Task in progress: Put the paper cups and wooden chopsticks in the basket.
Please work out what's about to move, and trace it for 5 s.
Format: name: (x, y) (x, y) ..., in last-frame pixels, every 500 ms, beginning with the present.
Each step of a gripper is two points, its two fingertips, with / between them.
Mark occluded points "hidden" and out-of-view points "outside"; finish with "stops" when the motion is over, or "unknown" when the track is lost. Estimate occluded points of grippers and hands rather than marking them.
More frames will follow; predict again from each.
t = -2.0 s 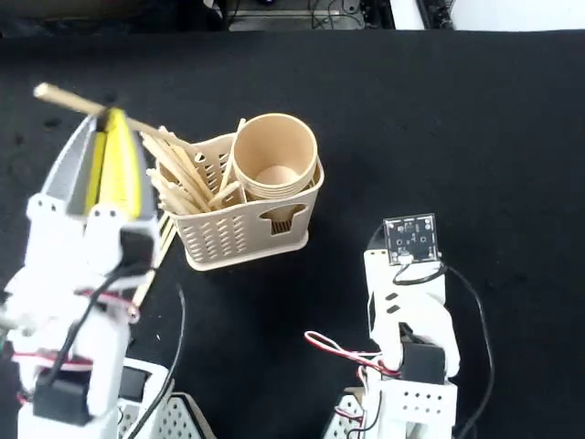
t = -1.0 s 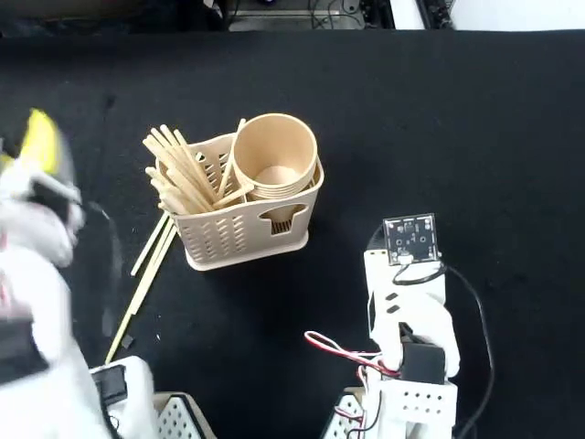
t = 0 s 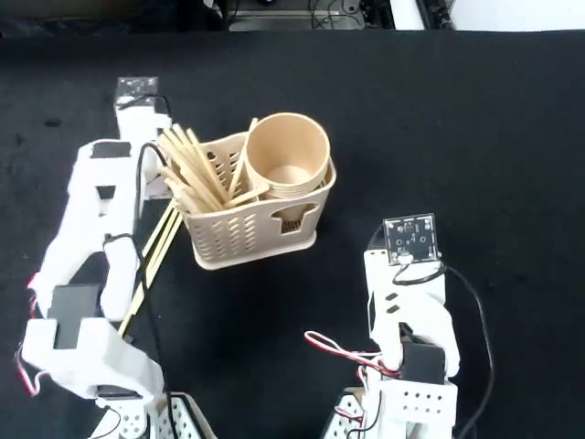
wooden chopstick: (165, 218) (157, 214) (153, 215) (153, 215) (152, 215) (150, 215) (130, 206) (99, 192) (68, 178) (91, 156) (128, 132)
wooden chopstick: (152, 269) (151, 267) (151, 267) (151, 267) (151, 267) (151, 267) (150, 272) (148, 279) (147, 287) stops
left gripper: (128, 197)/(168, 190) (146, 203)/(172, 201) (147, 194)/(158, 194) (112, 161)/(128, 160) (92, 154)/(124, 146) (132, 182)/(149, 180) (120, 188)/(132, 187) (73, 177)/(88, 175) (27, 167)/(44, 163) (59, 147)/(74, 144) (111, 126)/(123, 122)

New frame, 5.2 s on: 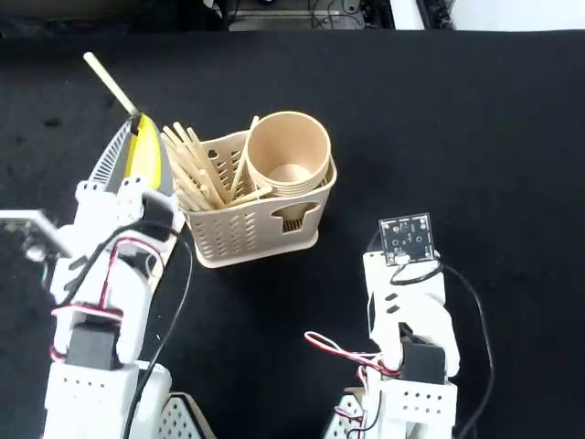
wooden chopstick: (143, 123) (185, 169) (195, 179) stops
wooden chopstick: (146, 288) (146, 288) (146, 290) (143, 286) (140, 280) (142, 279) (142, 279) (131, 221) (118, 149) (148, 116) (177, 159)
wooden chopstick: (168, 251) (168, 251) (168, 251) (166, 251) (163, 251) (173, 253) (178, 256) stops
left gripper: (132, 117)/(143, 113) (107, 141)/(143, 132) (50, 181)/(93, 172) (82, 213)/(120, 207) (137, 242)/(170, 240) (149, 245)/(168, 244) (151, 245)/(163, 245) (133, 197)/(145, 197) (109, 137)/(124, 136) (134, 107)/(148, 105) (114, 140)/(149, 136)

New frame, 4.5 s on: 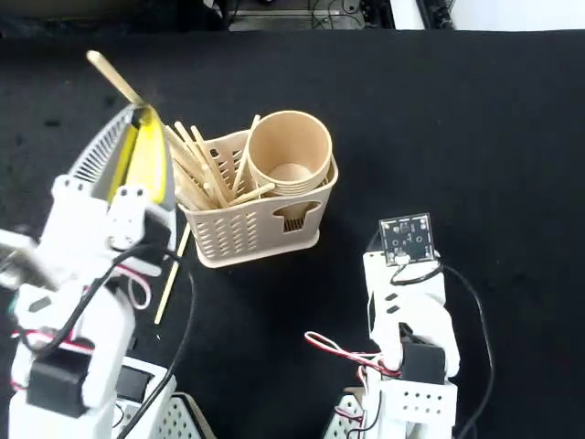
wooden chopstick: (148, 116) (177, 159) (194, 185) stops
wooden chopstick: (179, 256) (179, 256) (179, 256) (173, 254) (157, 250) (86, 205) (62, 134) (96, 137) (141, 160) (133, 194) (130, 230)
left gripper: (134, 107)/(148, 105) (114, 140)/(149, 136) (103, 190)/(149, 185) (116, 238)/(151, 234) (143, 242)/(158, 242) (84, 211)/(95, 209) (66, 142)/(84, 139) (94, 143)/(123, 140) (130, 165)/(169, 160) (152, 169)/(193, 170) (96, 185)/(137, 179)

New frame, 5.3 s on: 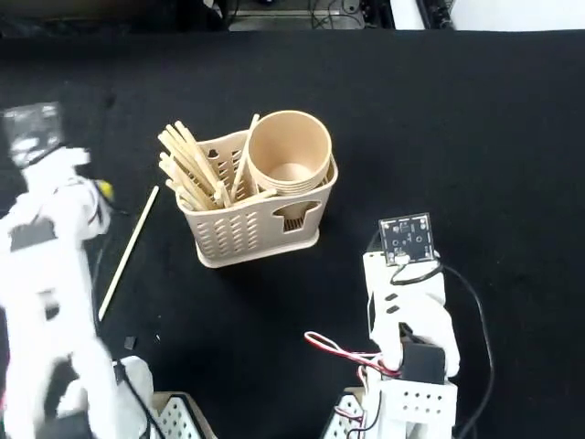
wooden chopstick: (129, 252) (119, 242) (108, 231) (119, 201) (162, 143) (198, 177) stops
left gripper: (62, 194)/(104, 184) (74, 188)/(105, 181) (87, 182)/(106, 178) (108, 163)/(122, 161) (144, 125)/(160, 123) (177, 151)/(223, 155) (41, 180)/(66, 174) (76, 234)/(93, 229) (94, 266)/(106, 262) (97, 273)/(108, 270) (97, 273)/(108, 270)

